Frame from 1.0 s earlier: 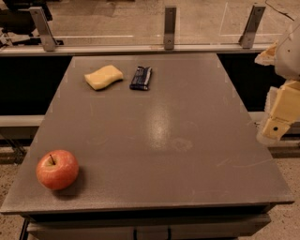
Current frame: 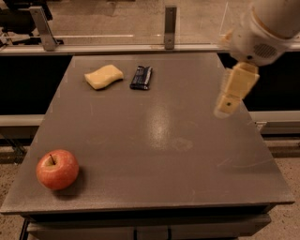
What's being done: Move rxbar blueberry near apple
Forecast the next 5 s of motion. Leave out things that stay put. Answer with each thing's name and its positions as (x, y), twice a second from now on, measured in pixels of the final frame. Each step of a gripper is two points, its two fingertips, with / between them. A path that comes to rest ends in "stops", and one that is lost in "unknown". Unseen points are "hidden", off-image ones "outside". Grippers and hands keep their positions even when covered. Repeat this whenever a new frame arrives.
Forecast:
robot gripper with yellow fingers: (220, 115)/(220, 43) (174, 88)/(178, 30) (139, 79)/(147, 35) (134, 75)/(146, 36) (135, 77)/(146, 39) (134, 84)/(144, 49) (132, 90)/(142, 58) (131, 93)/(139, 67) (131, 91)/(135, 76) (130, 83)/(132, 71) (130, 75)/(130, 65)

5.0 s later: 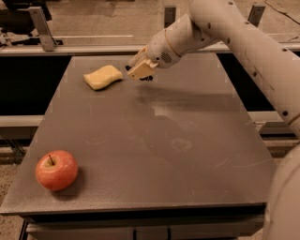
dark blue rxbar snack bar: (139, 74) (135, 80) (129, 93) (109, 104) (86, 125) (77, 136) (82, 131) (89, 128) (102, 131) (107, 145) (107, 145)
robot gripper with yellow fingers: (130, 75)/(130, 65) (124, 80)/(124, 71) (120, 90)/(118, 86) (99, 104)/(96, 98) (77, 128)/(74, 122) (68, 141)/(64, 135) (74, 137)/(71, 130) (82, 135)/(79, 128) (94, 136)/(92, 129) (103, 158)/(87, 106) (118, 164)/(97, 88)

